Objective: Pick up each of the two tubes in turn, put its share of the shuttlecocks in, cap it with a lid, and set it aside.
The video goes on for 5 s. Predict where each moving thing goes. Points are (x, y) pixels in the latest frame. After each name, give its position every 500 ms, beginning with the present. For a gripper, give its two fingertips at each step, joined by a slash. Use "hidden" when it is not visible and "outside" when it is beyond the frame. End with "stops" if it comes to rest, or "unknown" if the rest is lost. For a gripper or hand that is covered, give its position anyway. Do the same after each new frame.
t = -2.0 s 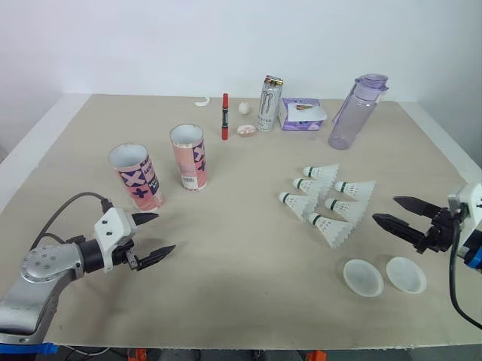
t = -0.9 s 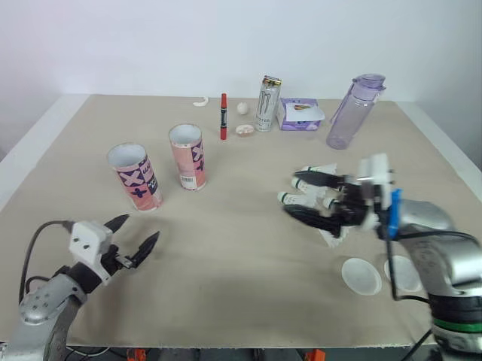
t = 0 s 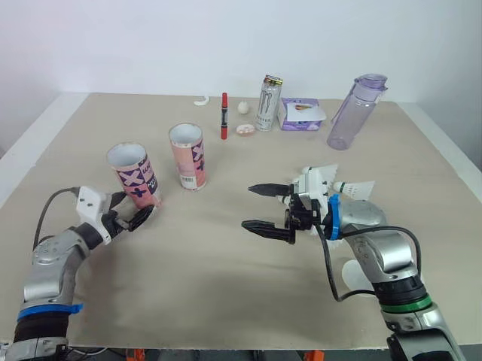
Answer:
pink shuttlecock tube: (137, 178) (138, 175) (140, 168) (182, 208) (227, 229) (237, 221) (237, 221) (238, 220) (238, 219) (239, 216) (242, 214)
white shuttlecock: (331, 229) (331, 229) (331, 229) hidden (334, 230) (340, 232) (340, 232) (340, 231) (331, 223) (310, 206) (285, 204)
white round lid: (363, 278) (363, 278) (363, 278) (363, 280) (364, 281) (369, 282) (369, 282) (369, 282) (370, 283) (373, 284) (378, 287)
left gripper: (130, 192)/(154, 205) (141, 184)/(166, 196) (143, 179)/(167, 190) (181, 214)/(188, 238) (214, 232)/(210, 255) (224, 225)/(220, 247) (224, 225)/(220, 247) (224, 224)/(221, 246) (225, 223)/(222, 245) (226, 222)/(224, 243) (230, 221)/(227, 244)
right gripper: (248, 189)/(241, 223) (250, 189)/(243, 224) (252, 187)/(245, 223) (256, 213)/(252, 255) (273, 220)/(264, 260) (330, 222)/(306, 252) (359, 230)/(328, 242) (344, 226)/(320, 233) (327, 220)/(310, 225) (303, 211)/(295, 217) (276, 208)/(273, 215)

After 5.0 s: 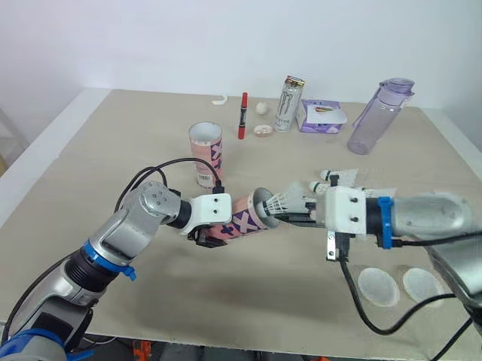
white shuttlecock: (285, 204) (261, 210) (250, 212) (250, 213) (249, 213) (249, 213) (248, 212) (248, 211) hidden hidden hidden
white shuttlecock: hidden (314, 208) (314, 208) (313, 207) (313, 206) (312, 201) (307, 189) (296, 194) (263, 205) (255, 210) (254, 211)
right gripper: (276, 208)/(273, 215) (282, 186)/(280, 224) (293, 184)/(284, 223) (308, 196)/(288, 216) (318, 204)/(293, 208) (308, 198)/(298, 201) (298, 191)/(291, 195) (293, 201)/(289, 208) (284, 197)/(281, 214) (369, 183)/(342, 199) (392, 202)/(361, 211)

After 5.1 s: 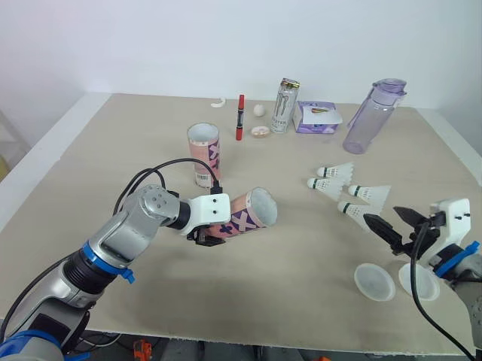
white shuttlecock: (360, 214) (360, 214) (360, 214) (352, 210) (311, 188) (268, 202) (260, 208) (260, 208) hidden hidden (249, 206)
right gripper: (393, 207)/(363, 214) (369, 214)/(340, 220) (360, 212)/(340, 217) (346, 207)/(337, 210) (300, 197)/(296, 202) (266, 200)/(263, 220) (278, 166)/(278, 210) (255, 201)/(256, 206) (240, 206)/(241, 210) (281, 188)/(282, 194) (317, 187)/(317, 197)

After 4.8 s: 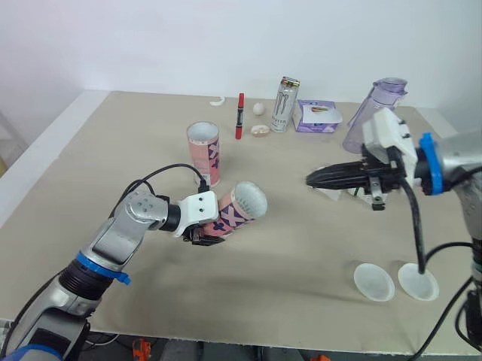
pink shuttlecock tube: (234, 211) (246, 217) (258, 224) (267, 230) stops
white shuttlecock: (245, 204) (254, 210) (264, 216) (271, 221) (271, 223) (271, 222) (271, 222) (271, 221) hidden hidden hidden
white round lid: (374, 282) (374, 282) (374, 282) (375, 282) (376, 283) (367, 275) (325, 243) (283, 211) (276, 209) (275, 213) (274, 213)
left gripper: (224, 217)/(225, 240) (239, 223)/(242, 247) (253, 229)/(259, 255) (265, 234)/(272, 262) (265, 237)/(272, 266) (265, 237)/(272, 265) stops
right gripper: (306, 178)/(307, 183) (333, 202)/(332, 217) (360, 226)/(357, 251) (380, 246)/(376, 279) (374, 253)/(369, 278) (362, 257)/(361, 263) (316, 222)/(316, 228) (270, 187)/(272, 193) (264, 188)/(266, 193) (264, 193)/(265, 198) (262, 195)/(264, 200)

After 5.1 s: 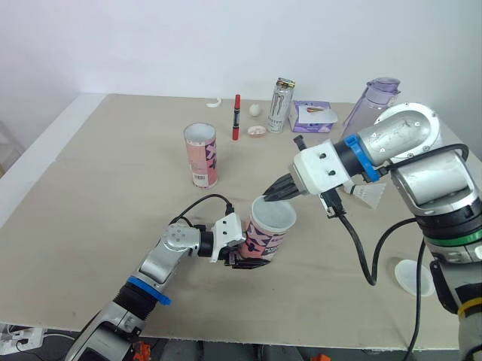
right gripper: (262, 195)/(264, 200) (263, 193)/(264, 199) (262, 191)/(265, 199) (262, 188)/(269, 202) (267, 195)/(271, 204) (270, 203)/(272, 209) (269, 210)/(271, 215) (267, 210)/(269, 215) (263, 210)/(265, 216) (271, 200)/(273, 205) (315, 221)/(315, 228)

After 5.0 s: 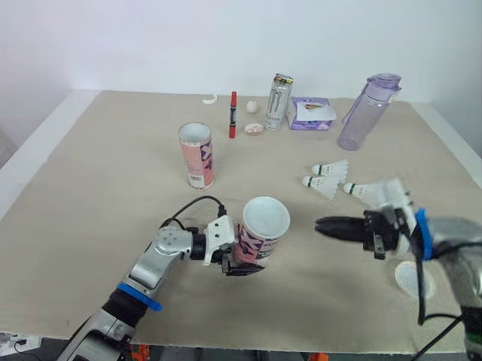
pink shuttlecock tube: (261, 232) (261, 231) (258, 231) (254, 230) (263, 224) (314, 199) (480, 217) (480, 220) (473, 224) (469, 225) (466, 224)
white round lid: (267, 217) (266, 215) (262, 215) (258, 214) (269, 206) (328, 178) hidden hidden hidden hidden hidden
left gripper: (259, 229)/(265, 268) (249, 226)/(255, 265) (238, 230)/(243, 270) (226, 235)/(232, 274) (222, 235)/(229, 273) (232, 224)/(242, 263) (244, 231)/(252, 274) (246, 229)/(253, 272) (244, 229)/(252, 272) (246, 229)/(252, 271) (229, 208)/(244, 241)
right gripper: (315, 221)/(315, 228) (279, 233)/(274, 269) (262, 233)/(256, 266) (246, 233)/(237, 264) (249, 227)/(238, 255) (294, 205)/(274, 225) (462, 212)/(439, 221) (467, 214)/(445, 223) (459, 221)/(435, 230) (472, 231)/(435, 242) (370, 213)/(345, 237)

